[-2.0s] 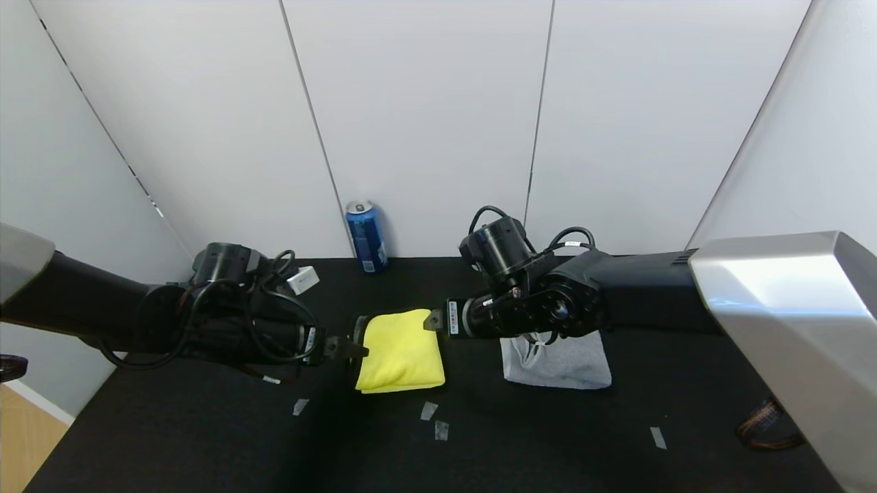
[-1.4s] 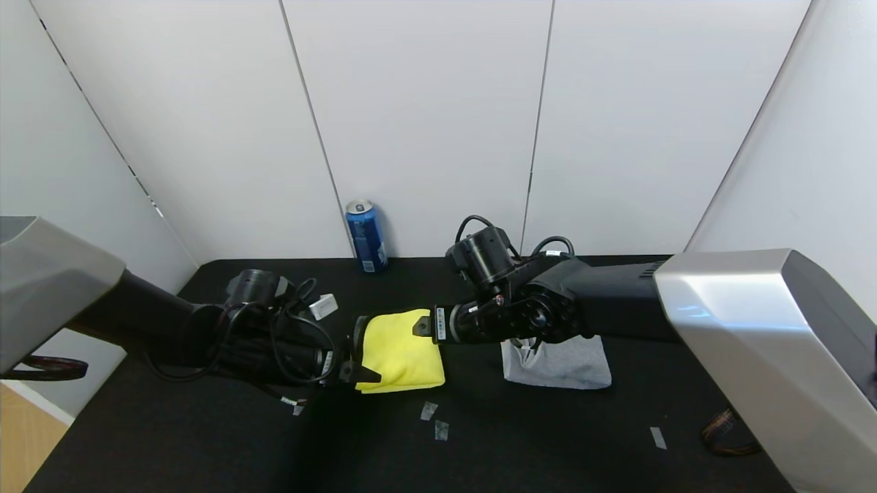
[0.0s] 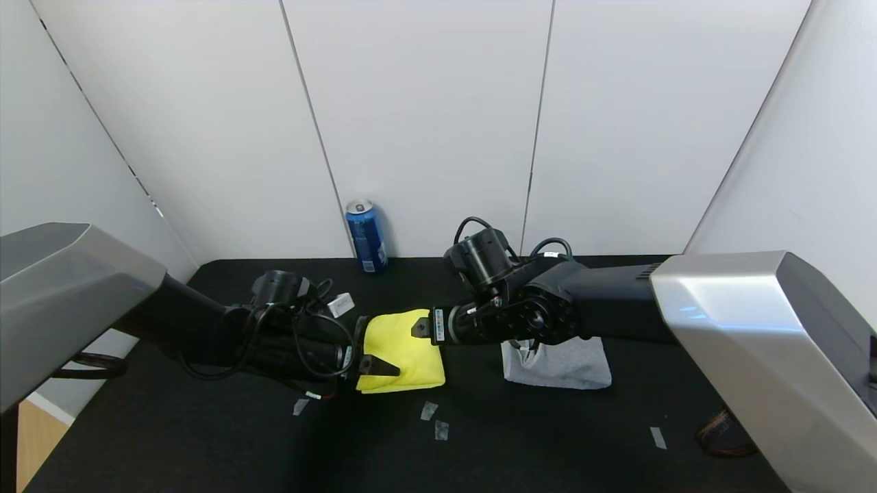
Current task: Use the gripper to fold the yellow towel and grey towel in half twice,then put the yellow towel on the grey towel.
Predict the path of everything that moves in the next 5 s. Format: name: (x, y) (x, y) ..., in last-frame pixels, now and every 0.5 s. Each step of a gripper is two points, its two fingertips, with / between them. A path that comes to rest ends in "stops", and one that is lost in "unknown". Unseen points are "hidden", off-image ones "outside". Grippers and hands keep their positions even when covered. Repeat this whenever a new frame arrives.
folded yellow towel: (399, 352) (396, 353) (393, 353) (392, 353) (391, 353) (390, 353) (392, 348) (397, 341) (402, 334) (440, 306) (495, 291)
robot's left gripper: (357, 375)/(395, 374) (359, 377)/(397, 376) (371, 379)/(385, 379) (376, 379)/(380, 379) (376, 379)/(380, 379) (375, 378)/(378, 378) (375, 379)/(379, 379) (376, 379)/(379, 379) (382, 362)/(387, 362) (408, 324)/(413, 325) (455, 304)/(461, 306)
robot's right gripper: (417, 332)/(471, 332) (417, 333)/(470, 333) (416, 334)/(469, 334) (403, 343)/(455, 342) (388, 360)/(440, 356) (381, 368)/(432, 363) (399, 367)/(417, 365) (407, 365)/(411, 364) (424, 348)/(427, 348) (477, 315)/(481, 316) (534, 300)/(538, 301)

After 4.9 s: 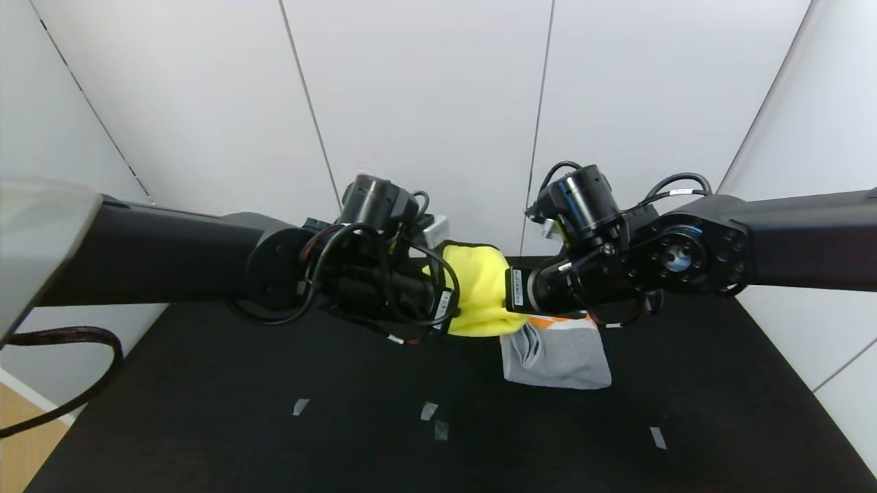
folded yellow towel: (480, 292) (539, 290) (563, 301) (561, 316) (557, 328) (554, 332) stops
robot's left gripper: (440, 309)/(446, 311) (498, 309)/(504, 312) (528, 324)/(534, 327) (523, 339)/(529, 342) (519, 344)/(525, 347) (511, 345)/(533, 356) (502, 342)/(543, 363) (497, 328)/(547, 353) (494, 321)/(547, 345) (453, 303)/(509, 322) (389, 291)/(449, 302)
robot's right gripper: (519, 303)/(523, 304) (576, 296)/(580, 296) (600, 301)/(604, 302) (598, 323)/(602, 324) (593, 342)/(597, 343) (583, 344)/(609, 350) (576, 339)/(618, 349) (576, 325)/(624, 338) (578, 289)/(628, 305) (553, 247)/(595, 267) (553, 254)/(595, 276)

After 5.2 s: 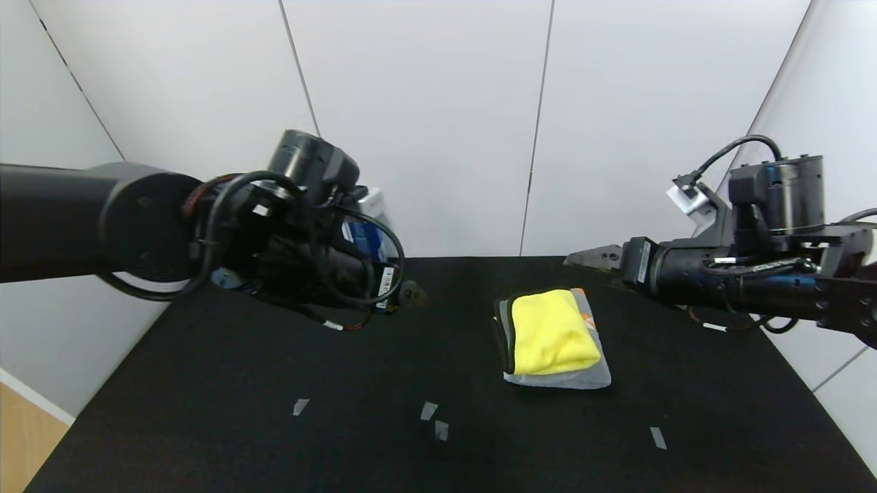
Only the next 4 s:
robot's left gripper: (357, 290)/(421, 301) (223, 299)/(303, 315) outside/(97, 390) outside outside outside outside outside outside
robot's right gripper: (574, 261)/(617, 284) (690, 311)/(751, 327) outside (780, 336)/outside outside outside outside outside outside

